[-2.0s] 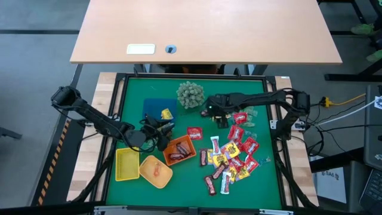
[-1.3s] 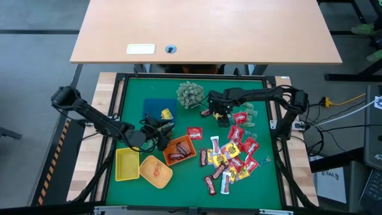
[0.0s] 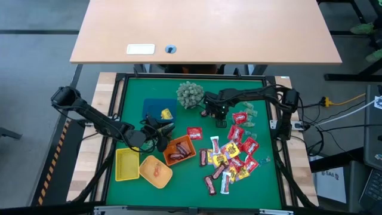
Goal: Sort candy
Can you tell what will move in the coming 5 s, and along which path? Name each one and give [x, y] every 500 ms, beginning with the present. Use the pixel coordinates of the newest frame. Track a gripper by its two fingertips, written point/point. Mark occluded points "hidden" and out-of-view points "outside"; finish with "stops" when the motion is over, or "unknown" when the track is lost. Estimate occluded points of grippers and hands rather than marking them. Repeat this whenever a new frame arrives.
robot's right gripper: [219, 118]/[219, 117] [221, 115]/[221, 114] [194, 113]/[194, 111] [169, 108]/[169, 107] [165, 108]/[165, 107] [165, 111]/[164, 107] [175, 113]/[174, 105] [204, 120]/[202, 113] [216, 125]/[214, 119] [214, 109]/[213, 103] [212, 115]/[211, 109]

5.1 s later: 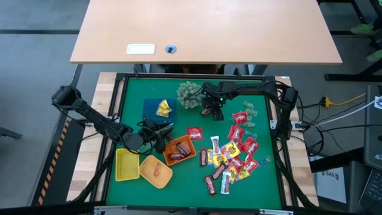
brown candy bar: [208, 112] [208, 110] [210, 110] [204, 119] [192, 134] [180, 149] [177, 151] stops
robot's left gripper: [171, 124]/[173, 128] [171, 124]/[173, 128] [173, 129]/[175, 134] [174, 133]/[175, 137] stops
robot's right gripper: [212, 114]/[211, 108] [212, 113]/[211, 108] [216, 113]/[216, 112] [206, 130]/[206, 128] [188, 149]/[187, 147] [184, 147]/[181, 142] [193, 136]/[190, 128] [201, 134]/[199, 126] [198, 135]/[196, 127] [199, 134]/[198, 126] [199, 134]/[198, 130]

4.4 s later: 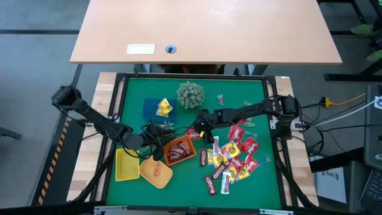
red candy packet: [195, 133] [197, 131] [199, 130] [195, 126] [187, 122] [182, 122] [180, 124] [179, 128] [179, 133] [157, 165] [127, 172]
robot's left gripper: [174, 132]/[175, 137] [174, 132]/[175, 137] [174, 132]/[175, 137] [175, 126]/[177, 131] [176, 120]/[178, 124] [176, 119]/[178, 122] [176, 119]/[178, 122] [177, 120]/[177, 121] [178, 135]/[178, 135] [154, 166]/[154, 166] [127, 168]/[127, 168]
robot's right gripper: [199, 133]/[198, 126] [199, 135]/[198, 130] [203, 130]/[203, 129] [198, 122]/[198, 122] [188, 119]/[188, 118] [184, 120]/[184, 120] [182, 119]/[182, 119] [182, 121]/[182, 121] [187, 128]/[187, 121] [199, 132]/[198, 125] [199, 133]/[198, 125]

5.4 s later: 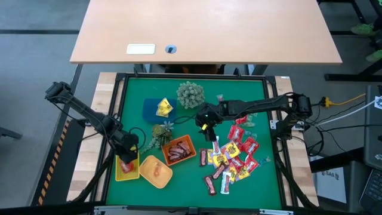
white candy bar: [215, 146] [215, 146] [215, 146] [215, 146] hidden hidden hidden hidden hidden [187, 143] [184, 145]
robot's left gripper: [127, 162]/[128, 163] [129, 159]/[132, 161] [134, 154]/[136, 157] [136, 152]/[139, 154] [137, 151]/[140, 154] stops
robot's right gripper: [199, 133]/[198, 125] [205, 134]/[206, 127] [214, 140]/[217, 133] [213, 142]/[219, 137] [212, 146]/[218, 141] [213, 147]/[217, 143] [215, 146]/[217, 143] [205, 148]/[207, 144] [186, 151]/[186, 146] [184, 147]/[184, 142] [183, 148]/[182, 139]

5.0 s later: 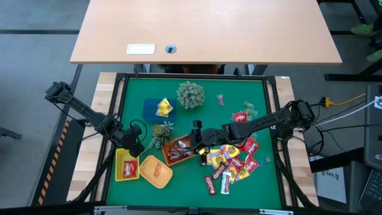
brown candy bar: [203, 157] [203, 157] [203, 157] [203, 157] [203, 157] [202, 157] [202, 158] [203, 156] [196, 155] [183, 153] [180, 151]
robot's left gripper: [138, 149]/[141, 152] [140, 150]/[143, 153] [146, 150]/[148, 153] stops
robot's right gripper: [183, 148]/[182, 139] [188, 151]/[188, 139] [205, 155]/[202, 143] [209, 159]/[202, 150] [208, 160]/[201, 152] [207, 160]/[200, 153] [206, 159]/[202, 154] [206, 157]/[205, 155] [205, 156]/[203, 153] [184, 151]/[183, 148] [182, 147]/[181, 141]

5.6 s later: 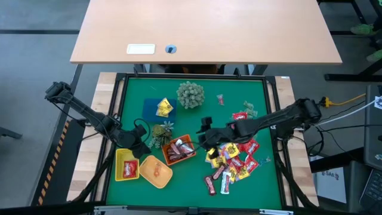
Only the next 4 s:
yellow candy packet: [230, 150] [230, 150] [230, 150] [229, 150] [226, 149] [201, 141] [178, 121] [170, 111] [164, 111]
robot's left gripper: [149, 150]/[151, 152] [149, 150]/[151, 152] [150, 150]/[151, 152] [150, 149]/[152, 151] [150, 149]/[152, 151] [152, 148]/[153, 150] [160, 138]/[161, 142] [164, 129]/[164, 135] [164, 128]/[165, 134]
robot's right gripper: [200, 144]/[198, 134] [231, 149]/[228, 140] [230, 152]/[228, 144] [230, 151]/[229, 146] [226, 149]/[225, 148] [199, 138]/[198, 137] [176, 115]/[176, 113] [171, 106]/[171, 105] [164, 107]/[165, 101]

